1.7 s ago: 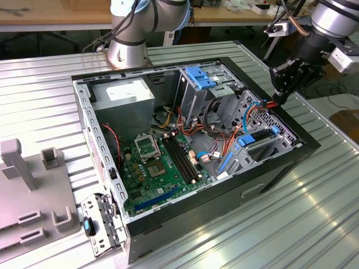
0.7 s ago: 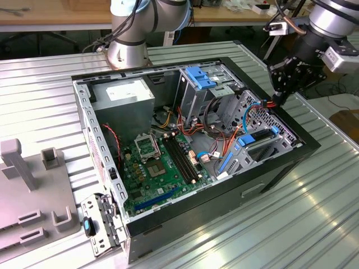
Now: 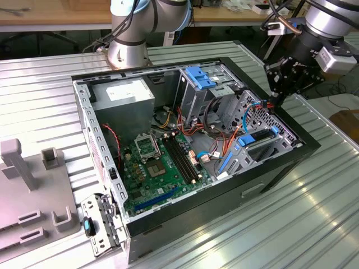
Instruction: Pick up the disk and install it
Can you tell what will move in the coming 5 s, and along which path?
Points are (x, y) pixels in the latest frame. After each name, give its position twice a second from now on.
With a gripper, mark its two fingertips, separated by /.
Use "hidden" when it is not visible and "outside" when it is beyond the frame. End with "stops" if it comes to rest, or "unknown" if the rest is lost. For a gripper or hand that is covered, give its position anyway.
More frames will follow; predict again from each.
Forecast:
black SATA power connector: (275, 104) (275, 105) (275, 105) (274, 106) (273, 107) (273, 108) (273, 108) (272, 109) (271, 110) stops
gripper: (274, 101)/(277, 101) (275, 101)/(278, 101) (275, 101)/(278, 102) (275, 102)/(278, 103) (273, 103)/(276, 104) (273, 103)/(276, 105) (273, 104)/(276, 105) (274, 104)/(277, 106) (271, 105)/(274, 106) stops

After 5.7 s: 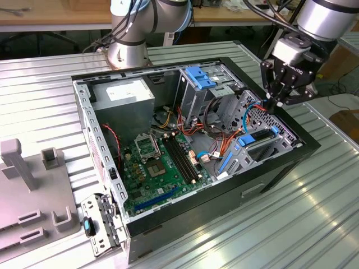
black SATA power connector: (269, 112) (269, 112) (270, 113) (270, 114) (268, 115) (268, 118) (269, 120) (267, 122) (267, 123) stops
gripper: (271, 106)/(274, 108) (270, 106)/(272, 108) (271, 107)/(273, 109) (272, 110)/(274, 112) (270, 112)/(272, 114) (272, 114)/(274, 116) (272, 116)/(274, 118) (271, 117)/(273, 119) (270, 119)/(272, 121) (271, 123)/(273, 125) (270, 123)/(272, 126)

